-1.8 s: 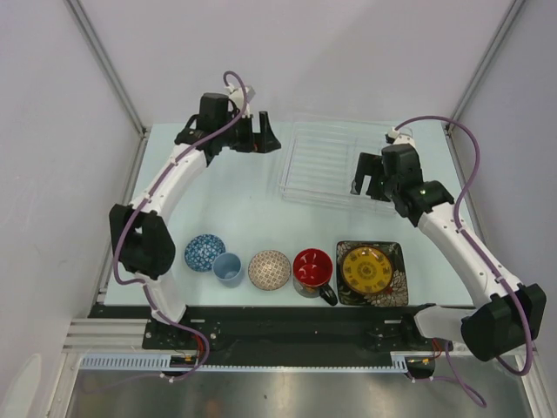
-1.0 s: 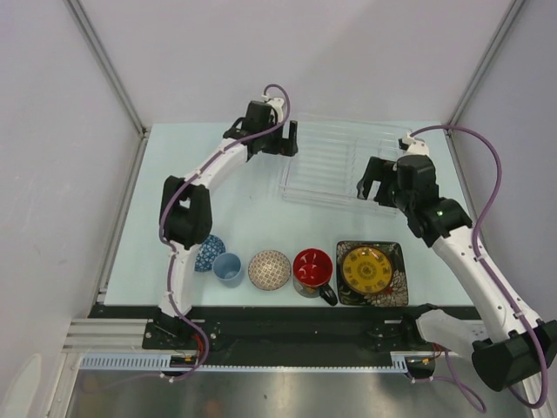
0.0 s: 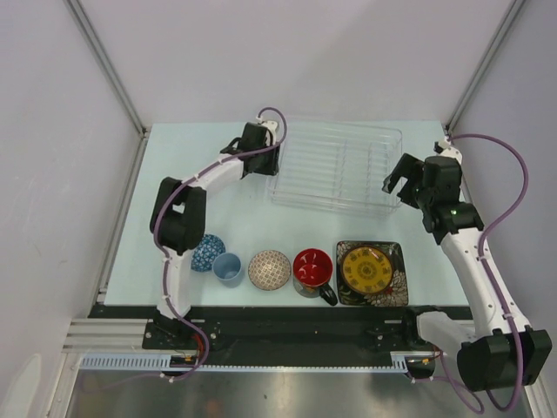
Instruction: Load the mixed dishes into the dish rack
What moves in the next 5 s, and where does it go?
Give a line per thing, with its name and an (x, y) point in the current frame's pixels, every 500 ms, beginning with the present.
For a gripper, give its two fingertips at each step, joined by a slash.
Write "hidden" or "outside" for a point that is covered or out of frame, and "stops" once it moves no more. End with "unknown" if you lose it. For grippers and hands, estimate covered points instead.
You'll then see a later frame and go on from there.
clear wire dish rack: (335, 165) (318, 169) (301, 173) (286, 177) (277, 176) stops
blue patterned bowl: (205, 253) (205, 253) (205, 253) (205, 253) (205, 253) (205, 253) (205, 253) (205, 253) (205, 253) (197, 249) (218, 212)
robot's left gripper: (268, 168)/(277, 170) (240, 178)/(247, 178) (225, 185)/(233, 186) (213, 194)/(221, 194) (210, 199)/(218, 199) (194, 173)/(216, 174) (169, 195)/(190, 199) (184, 234)/(196, 238) (192, 253)/(196, 255) (189, 248)/(189, 248) (154, 199)/(154, 199)
robot's right gripper: (386, 181)/(415, 194) (381, 182)/(406, 196) (341, 153)/(362, 164) (328, 156)/(348, 166) (312, 145)/(332, 153) (316, 153)/(339, 160) (342, 161)/(368, 168) (349, 147)/(378, 155) (347, 156)/(376, 164) (343, 158)/(371, 166) (312, 165)/(340, 168)

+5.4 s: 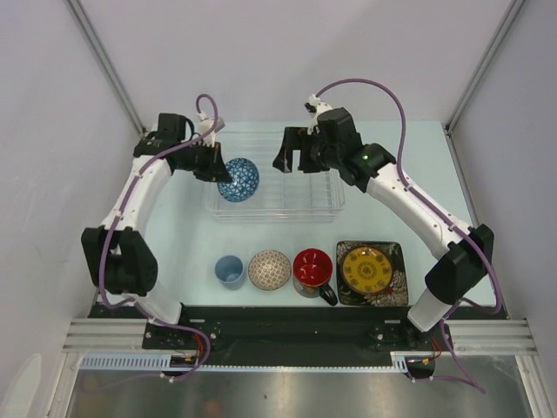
blue patterned bowl: (238, 179) (256, 159) (267, 155) (270, 158) (278, 156) (302, 148) hidden hidden hidden (324, 161) (324, 161)
robot's left gripper: (230, 179)/(230, 179) (248, 151)/(248, 151) (258, 154)/(258, 154) (260, 158)/(260, 158) (261, 163)/(265, 163) (237, 150)/(259, 152) (217, 150)/(240, 153) (215, 152)/(238, 155) (212, 152)/(235, 156) (234, 174)/(250, 189) (255, 231)/(264, 252)
robot's right gripper: (274, 164)/(300, 163) (263, 161)/(288, 158) (267, 165)/(292, 161) (275, 165)/(289, 162) (291, 159)/(293, 159) (323, 139)/(325, 138) (339, 148)/(340, 147) (335, 146)/(336, 145) (322, 158)/(341, 145) (321, 137)/(353, 128) (356, 187)/(389, 183)

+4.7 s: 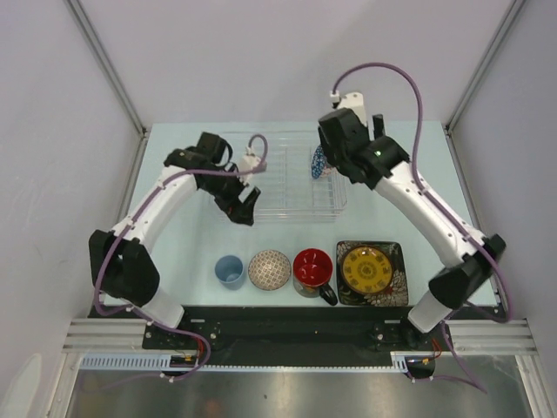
brown patterned bowl: (269, 270) (269, 270) (268, 270) (266, 268) (272, 230) (279, 177) (287, 168) (288, 165) (292, 168) (295, 168) (307, 173)
robot's left gripper: (239, 206)/(253, 222) (258, 231)/(266, 252) (256, 243)/(264, 262) (259, 258)/(261, 262) (267, 228)/(267, 228) (271, 168)/(271, 168) (279, 165)/(279, 165) (280, 163)/(280, 163) (284, 169)/(285, 169) (282, 168)/(291, 170) (254, 145)/(276, 151)
robot's right gripper: (340, 152)/(374, 146) (358, 185)/(392, 183) (374, 177)/(409, 180) (375, 177)/(405, 181) (362, 177)/(393, 180) (325, 161)/(352, 164) (291, 166)/(316, 165) (294, 170)/(315, 168) (307, 168)/(311, 168) (313, 165)/(314, 165) (329, 160)/(330, 159)

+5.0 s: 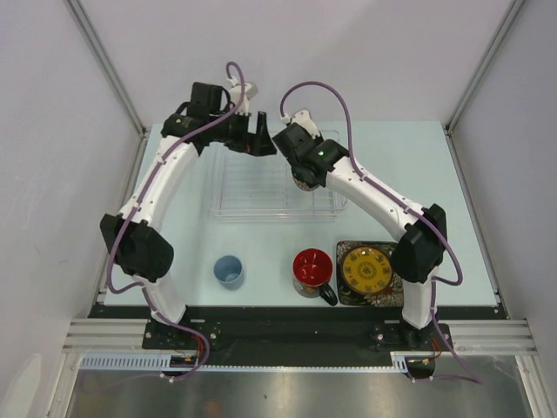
brown patterned bowl: (306, 173) (318, 184) (325, 188) (326, 191) stops
black skull mug with red interior: (312, 273) (312, 273) (312, 273) (312, 273) (312, 273) (312, 273) (312, 273) (312, 273) (312, 273) (306, 269) (305, 210)
robot's left gripper: (254, 145)/(276, 150) (201, 154)/(222, 152) (196, 163)/(217, 161) (193, 168)/(213, 166) (194, 167)/(213, 165) (191, 154)/(211, 153) (222, 151)/(240, 159) (220, 164)/(238, 173) (217, 163)/(236, 172) (211, 154)/(230, 162) (204, 109)/(224, 114)
robot's right gripper: (329, 160)/(330, 159) (336, 169)/(337, 168) (343, 171)/(344, 170) (337, 178)/(337, 178) (324, 191)/(334, 176) (343, 169)/(366, 161) (357, 220)/(380, 221) (320, 251)/(337, 244) (316, 254)/(330, 246) (318, 254)/(318, 253) (326, 229)/(326, 229)

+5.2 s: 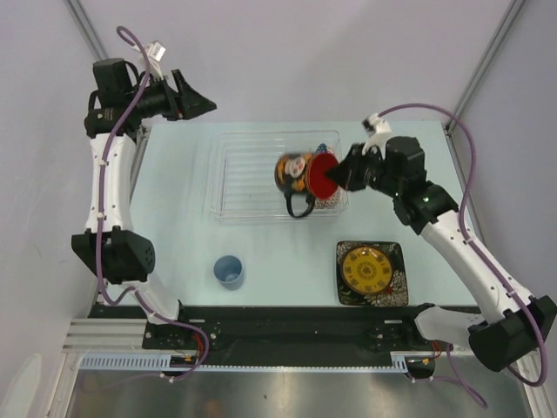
black skull mug with red interior: (305, 179) (284, 129) (276, 120) (274, 114) (272, 107) (267, 106) (262, 106) (221, 98) (230, 124) (242, 147) (246, 157)
robot's left gripper: (202, 106)/(217, 105) (239, 140)/(237, 128) (254, 144)/(254, 136) (266, 144)/(267, 137) (277, 140)/(278, 133) (277, 133)/(277, 131) (269, 134)/(269, 131) (230, 121)/(230, 119) (229, 152)/(232, 151) (236, 177)/(239, 178) (237, 179)/(240, 180)
robot's right gripper: (326, 174)/(327, 173) (299, 130)/(300, 130) (293, 113)/(294, 113) (286, 116)/(286, 116) (284, 112)/(284, 112) (281, 112)/(281, 112) (274, 120)/(276, 121) (263, 139)/(267, 140) (309, 119)/(313, 120) (326, 128)/(330, 129) (334, 130)/(337, 131)

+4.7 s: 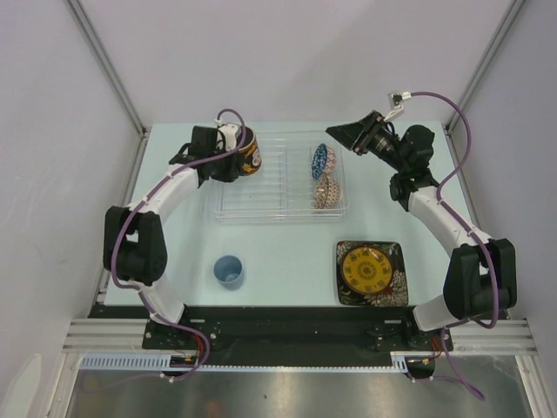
black skull mug with red interior: (244, 153) (247, 158) (246, 162) stops
round yellow plate: (366, 269) (366, 269) (366, 269) (366, 269) (366, 269) (366, 269) (366, 269) (366, 270) (365, 272) (359, 272) (345, 270)
black floral square plate: (372, 273) (372, 273) (372, 273) (372, 273) (372, 273) (372, 273) (372, 273) (372, 273) (372, 273) (365, 272) (351, 270)
robot's left gripper: (234, 174)/(238, 175) (238, 178)/(241, 179) (237, 182)/(241, 183) (238, 182)/(241, 183) (231, 179)/(251, 183) (231, 133)/(254, 142) (256, 161)/(274, 175) (261, 166)/(276, 183) stops
robot's right gripper: (328, 129)/(332, 130) (335, 131)/(338, 132) (341, 135)/(345, 137) (348, 139)/(351, 140) (358, 144)/(363, 146) (377, 191)/(388, 197) (397, 247)/(417, 260) (388, 256)/(413, 277) (387, 248)/(408, 269) (379, 249)/(400, 271) (351, 233)/(370, 253)

